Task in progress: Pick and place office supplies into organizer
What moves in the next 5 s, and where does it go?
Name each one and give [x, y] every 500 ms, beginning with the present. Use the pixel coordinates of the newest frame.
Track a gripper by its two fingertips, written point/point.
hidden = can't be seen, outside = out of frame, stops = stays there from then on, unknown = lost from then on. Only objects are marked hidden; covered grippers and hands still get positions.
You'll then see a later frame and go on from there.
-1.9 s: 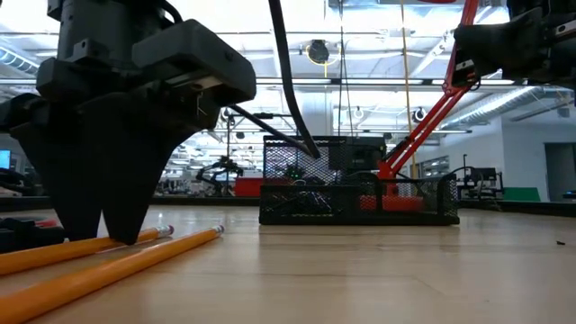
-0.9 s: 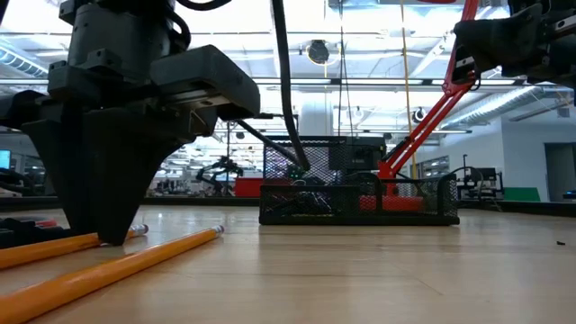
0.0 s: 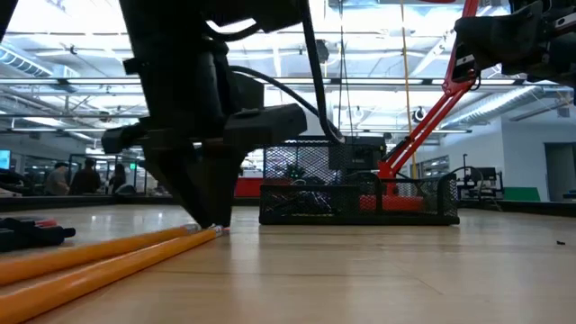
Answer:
yellow pencil: [99, 274] [99, 274] [99, 274] [99, 274] [99, 274] [99, 276] [101, 272] [101, 271] [73, 251] [68, 247] [68, 247]
yellow pencil with red eraser: [90, 252] [97, 265] [97, 265] [97, 265] [97, 265] [74, 258] [49, 242] stops
robot's left gripper: [215, 227]/[229, 229] [217, 228]/[231, 230] [220, 185]/[235, 184] [223, 190]/[240, 186] [211, 208]/[228, 205] [204, 240]/[221, 238] [200, 242]/[217, 240] [152, 286]/[168, 289] [71, 286]/[81, 295] [78, 292]/[93, 299] [104, 297]/[129, 306]
robot's right gripper: [459, 33]/[459, 33] [459, 35]/[459, 35] [458, 38]/[458, 38] [458, 37]/[458, 37] [458, 37]/[458, 37] [458, 37]/[458, 37] [458, 37]/[458, 37] [458, 41]/[458, 41] [458, 44]/[458, 44] [452, 47]/[452, 47] [452, 47]/[452, 47]

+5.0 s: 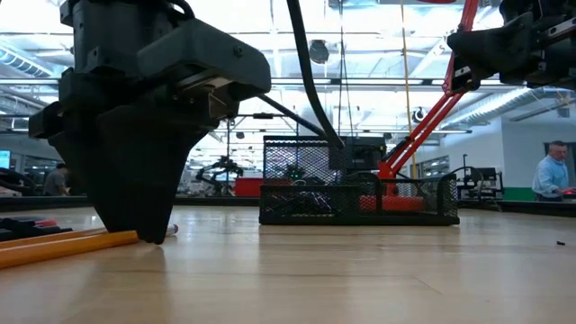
yellow pencil: [68, 247] [72, 244] [96, 243] [126, 231] [157, 187] [220, 157] [283, 127] [332, 110] [327, 143] [322, 151] [322, 151]
yellow pencil with red eraser: [49, 240] [54, 241] [62, 239] [65, 239] stops
robot's left gripper: [104, 297]/[129, 306] [105, 305]/[107, 306] [208, 245]/[210, 245] [245, 225]/[246, 225] [284, 132]/[286, 131] outside [378, 20]/[380, 19] [355, 82]/[356, 81] [356, 118]/[357, 118] [353, 129]/[355, 128] [355, 127]/[356, 127]
robot's right gripper: [452, 47]/[452, 47] [452, 46]/[452, 46] [452, 46]/[452, 46] [452, 46]/[452, 46] [452, 47]/[452, 47] [452, 47]/[452, 47] [453, 63]/[453, 63] stops

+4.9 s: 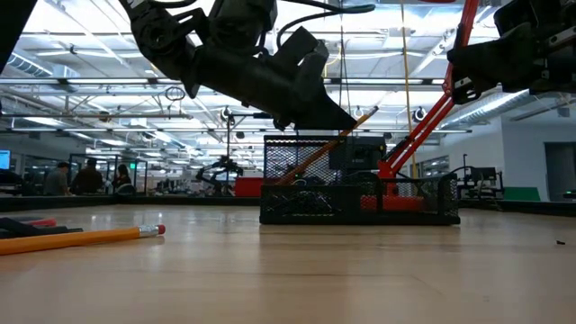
yellow pencil: [322, 151] [323, 151] [323, 151] [323, 150] [323, 150] [323, 150] [323, 150] [329, 151] [334, 151] stops
yellow pencil with red eraser: [68, 239] [68, 239] [68, 239] [68, 239] [68, 239] [68, 239] [65, 239] [78, 237] [85, 235] [90, 232] [151, 190]
black pen: [29, 235] [29, 235] [29, 235] [29, 235] [29, 235] [29, 235] [29, 235] [25, 233] [24, 233] [13, 227] [36, 232]
black pen: [13, 227] [13, 227] [13, 227] [13, 227] [13, 227] [13, 227] [13, 227] [11, 227] [11, 227] [18, 215] [16, 222]
robot's left gripper: [355, 127]/[356, 127] [353, 128]/[359, 125] [300, 48]/[306, 43] [192, 109]/[201, 103] [143, 193]/[154, 197] [102, 234]/[109, 246] [115, 254]/[129, 258] [169, 241]/[176, 242] [180, 240]/[190, 242] [172, 263]/[173, 264] [252, 163]/[253, 163]
robot's right gripper: [452, 62]/[452, 62] [453, 62]/[453, 62] [453, 64]/[453, 64] [453, 62]/[453, 62] [452, 57]/[452, 57] [453, 60]/[453, 60] [453, 58]/[453, 58] [453, 54]/[453, 54] stops

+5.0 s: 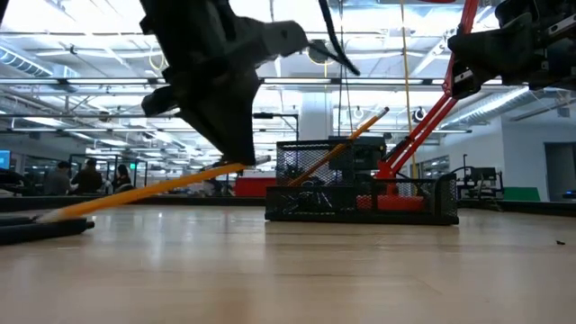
yellow pencil with red eraser: [151, 190] [295, 124] [322, 40] [338, 88] [340, 130] [338, 147] stops
robot's left gripper: [252, 163]/[253, 163] [348, 82]/[349, 82] [352, 1]/[352, 0] [369, 57]/[371, 56] [377, 111]/[379, 110] [369, 126]/[370, 125] [366, 129]/[368, 127] [351, 67]/[355, 59] [253, 40]/[252, 38] [305, 31]/[306, 31] [361, 91]/[370, 91]
robot's right gripper: [453, 49]/[453, 49] [453, 50]/[453, 50] [452, 56]/[452, 56] [452, 63]/[452, 63] [452, 70]/[452, 70] [452, 70]/[452, 70] [452, 70]/[452, 70] [452, 69]/[452, 69] [452, 69]/[452, 69] [451, 62]/[451, 62] [452, 69]/[452, 69]

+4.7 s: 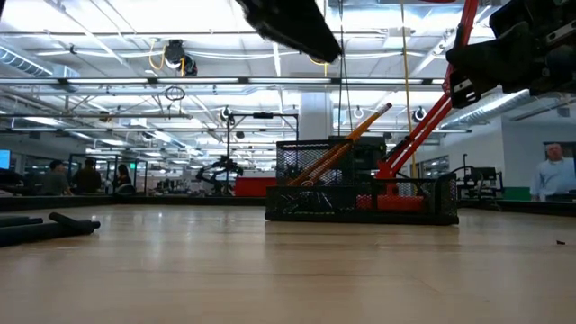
robot's left gripper: [338, 59]/[342, 57] [370, 101]/[378, 99] [374, 120]/[378, 119] [373, 136]/[378, 137] [376, 137]/[376, 137] [388, 118]/[389, 118] [377, 132]/[378, 132] [370, 139]/[371, 139] [371, 138]/[377, 137] [366, 51]/[374, 43] [182, 24]/[180, 10]

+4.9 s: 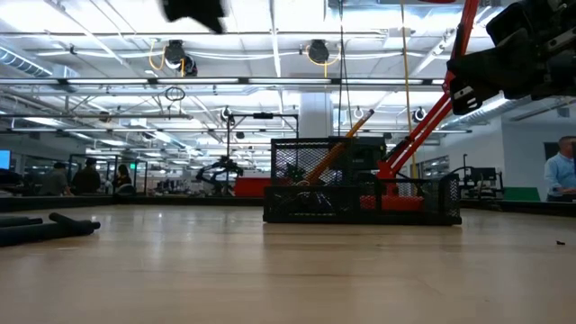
black pen: [40, 232] [40, 232] [40, 232] [43, 232] [48, 233] [49, 233] [58, 233] [110, 187] [192, 110] [274, 33] [316, 42]
robot's left gripper: [223, 33]/[224, 19] [81, 24]/[79, 21] [62, 178]/[62, 178] [79, 174]/[93, 171] [85, 206]/[97, 210] [67, 236]/[78, 245] [76, 275]/[80, 281] [230, 202]/[232, 203] [260, 12]/[262, 9] outside [337, 7]/[337, 6]
robot's right gripper: [453, 72]/[453, 72] [452, 72]/[452, 72] [452, 72]/[452, 72] [452, 72]/[452, 72] [452, 73]/[452, 73] [452, 73]/[452, 73] [453, 72]/[453, 72] [453, 71]/[453, 71] [456, 71]/[456, 71] [455, 69]/[455, 69] [458, 56]/[458, 56]

